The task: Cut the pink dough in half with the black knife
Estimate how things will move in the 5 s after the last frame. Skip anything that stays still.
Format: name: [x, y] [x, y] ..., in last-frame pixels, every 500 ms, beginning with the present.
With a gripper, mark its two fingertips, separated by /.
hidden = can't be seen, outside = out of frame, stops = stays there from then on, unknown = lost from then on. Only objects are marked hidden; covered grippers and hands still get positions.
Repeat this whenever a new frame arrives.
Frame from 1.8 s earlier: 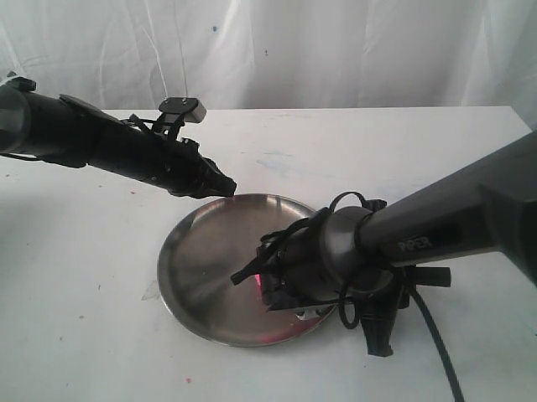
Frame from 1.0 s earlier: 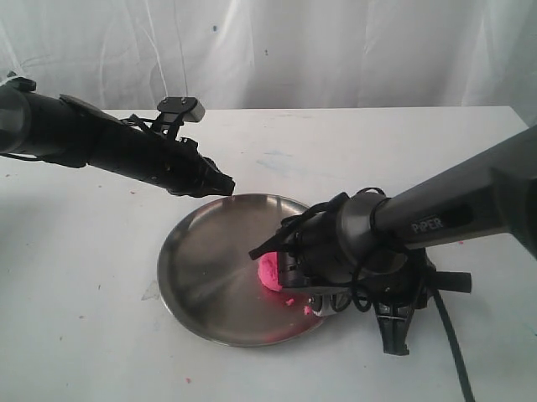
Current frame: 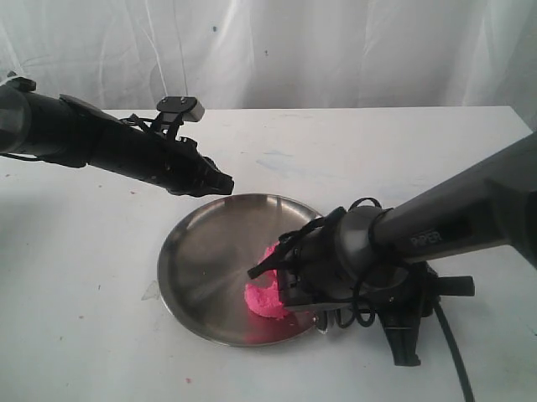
black knife: [383, 286] [396, 275] [383, 264] [385, 258] [360, 231] [335, 205] [323, 234] [317, 251] [314, 253] stops
robot's left gripper: [231, 188]/[233, 188] [231, 188]/[233, 188] [231, 188]/[233, 188] [231, 188]/[233, 188] [207, 148]/[209, 148] [167, 148]/[169, 148] [129, 165]/[132, 165] [129, 163]/[132, 162] [128, 162]/[131, 162] [136, 171]/[139, 171] [136, 171]/[139, 171]
robot's right gripper: [433, 301]/[430, 279] [448, 288]/[445, 267] [437, 277]/[435, 256] [436, 275]/[435, 254] [377, 279]/[392, 265] [314, 260]/[332, 261] [305, 282]/[322, 285] [306, 282]/[324, 286] [306, 251]/[326, 255] [348, 198]/[350, 199] [413, 159]/[413, 159]

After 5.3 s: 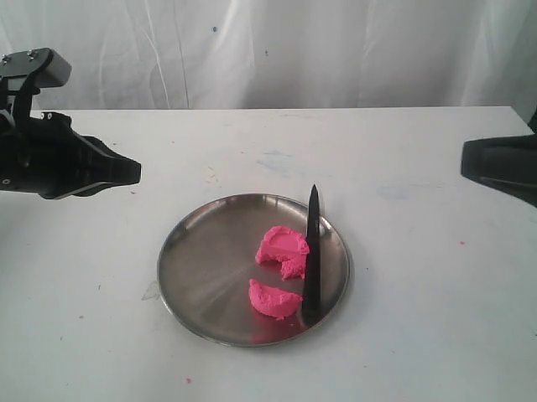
robot's left gripper: [136, 171]/[139, 171] [136, 171]/[139, 171] [136, 171]/[139, 171] [136, 171]/[138, 171] [135, 170]/[138, 170] [135, 170]/[138, 170] [125, 129]/[128, 129] [56, 95]/[60, 95] outside outside outside
robot's right gripper: [464, 161]/[464, 161] outside outside outside outside stops

